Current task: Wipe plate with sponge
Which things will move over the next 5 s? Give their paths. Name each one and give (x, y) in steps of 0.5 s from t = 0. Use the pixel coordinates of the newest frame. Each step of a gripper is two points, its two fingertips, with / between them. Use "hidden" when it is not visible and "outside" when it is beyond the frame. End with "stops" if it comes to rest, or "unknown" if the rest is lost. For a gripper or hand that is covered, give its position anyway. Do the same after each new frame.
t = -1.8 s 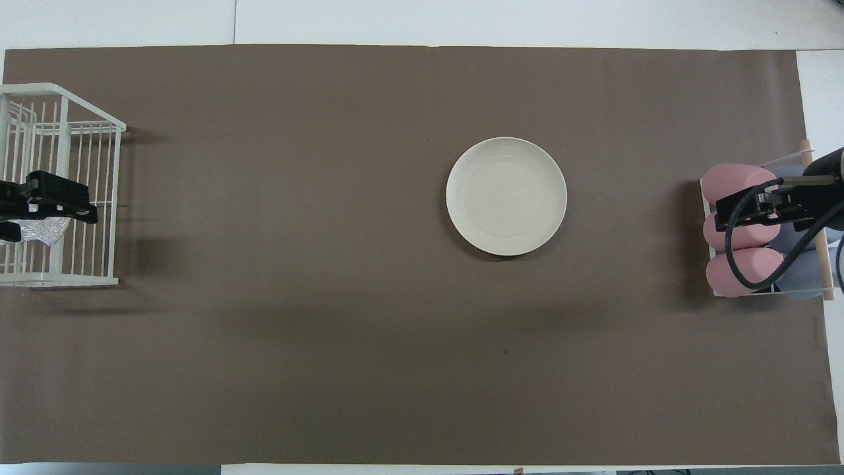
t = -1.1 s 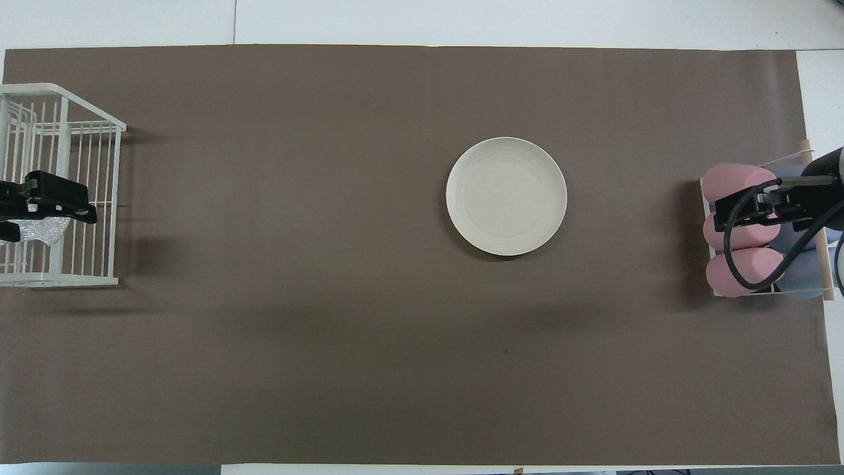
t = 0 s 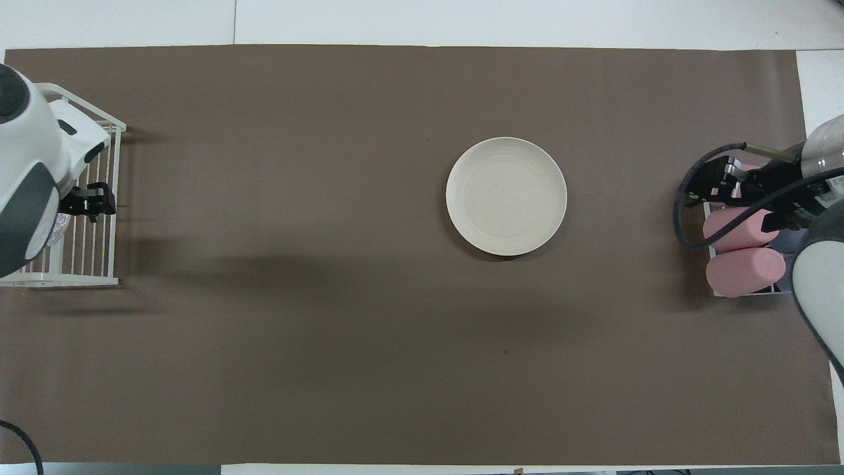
silver mesh sponge: (34, 231) hidden hidden hidden (28, 214) (101, 205) (183, 242) (256, 277) (304, 300) (329, 310) (339, 315)
robot's left gripper: (86, 216)/(7, 220) (92, 210)/(20, 204) (68, 211)/(38, 208) (49, 208)/(47, 208) (37, 191)/(34, 191) (87, 181)/(85, 182) (162, 206)/(161, 208) (227, 258)/(227, 259) (275, 285)/(275, 285) (309, 298)/(309, 299) (312, 300)/(313, 301)
robot's right gripper: (762, 221)/(689, 198) (702, 236)/(651, 181) (676, 252)/(643, 186) (626, 269)/(605, 197) (572, 264)/(548, 191) (553, 275)/(527, 202) (553, 276)/(528, 203) (489, 296)/(472, 221) (447, 325)/(435, 251) (394, 354)/(385, 281) (363, 372)/(355, 301)

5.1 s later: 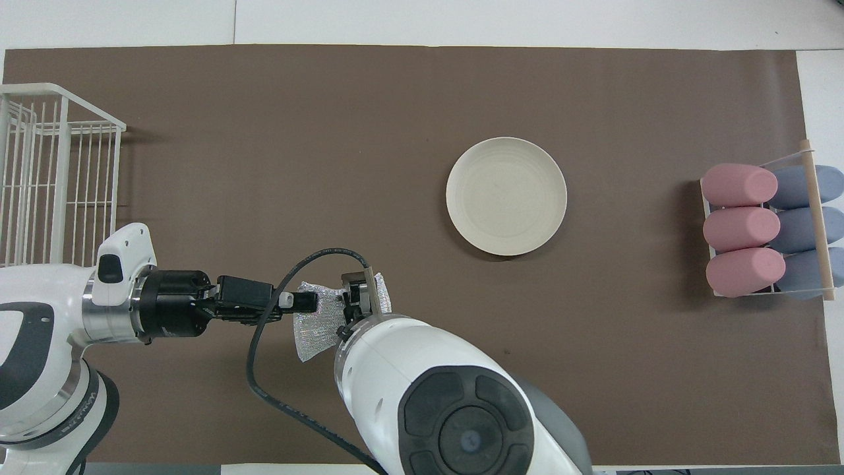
silver mesh sponge: (340, 315) (335, 319) (331, 325) (347, 315) (423, 262) (461, 239) (497, 224) (515, 217) (477, 226) (517, 210) (466, 227)
robot's left gripper: (313, 301)/(313, 301) (312, 302)/(313, 303) (313, 308)/(313, 309) (304, 306)/(310, 316) (293, 306)/(299, 322) (282, 300)/(276, 314) (263, 280)/(245, 294) (242, 278)/(209, 287) (212, 277)/(165, 286) stops
robot's right gripper: (357, 370)/(349, 299) (354, 356)/(346, 303) (349, 330)/(348, 325) (350, 330)/(349, 325) (452, 252)/(450, 249) (474, 234)/(473, 232) (508, 216)/(506, 213) (519, 210)/(517, 208) (491, 217)/(489, 214) (526, 200)/(524, 198) (477, 221)/(475, 219)

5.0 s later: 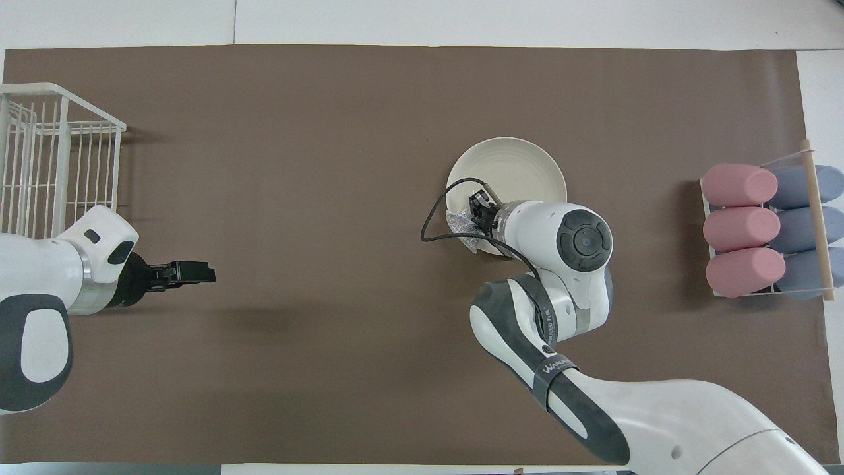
silver mesh sponge: (466, 227) (485, 215) (509, 226) (493, 273) (424, 305) (426, 302) (427, 305) (430, 296) (386, 277) (279, 272) (229, 277)
robot's left gripper: (209, 274)/(162, 283) (209, 273)/(162, 282) (247, 245)/(218, 269) (289, 224)/(279, 258) (348, 255)/(335, 280) (422, 287)/(397, 302) (433, 297)/(420, 305) (436, 307)/(434, 308) (400, 287)/(398, 288) (269, 278)/(267, 280) (225, 284)/(223, 285)
robot's right gripper: (477, 221)/(475, 219) (483, 203)/(481, 201) (532, 225)/(530, 221) (495, 271)/(493, 266) (452, 297)/(450, 292) (453, 295)/(452, 291) (454, 294)/(452, 290) (464, 300)/(455, 274) (596, 271)/(541, 223) (721, 228)/(649, 221) (739, 205)/(670, 208)

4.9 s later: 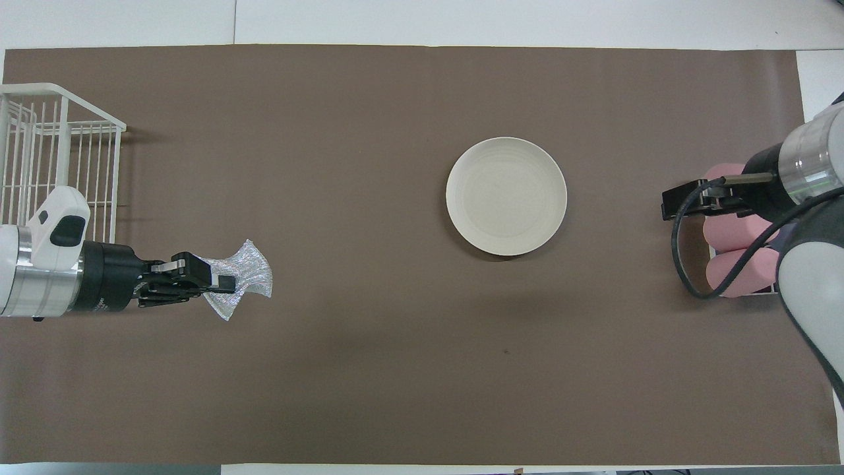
silver mesh sponge: (239, 278) (164, 270) hidden hidden hidden hidden hidden hidden (41, 193) (38, 193) (34, 180)
robot's left gripper: (230, 284)/(228, 285) (163, 277)/(159, 278) (33, 253)/(27, 253) outside outside (11, 189)/(6, 188) (34, 194)/(18, 189) (75, 199)/(3, 184) (79, 184)/(2, 182) (53, 183)/outside (60, 217)/outside
robot's right gripper: (735, 208)/(666, 210) (776, 210)/(706, 212) (778, 209)/(707, 211) (791, 211)/(721, 211) stops

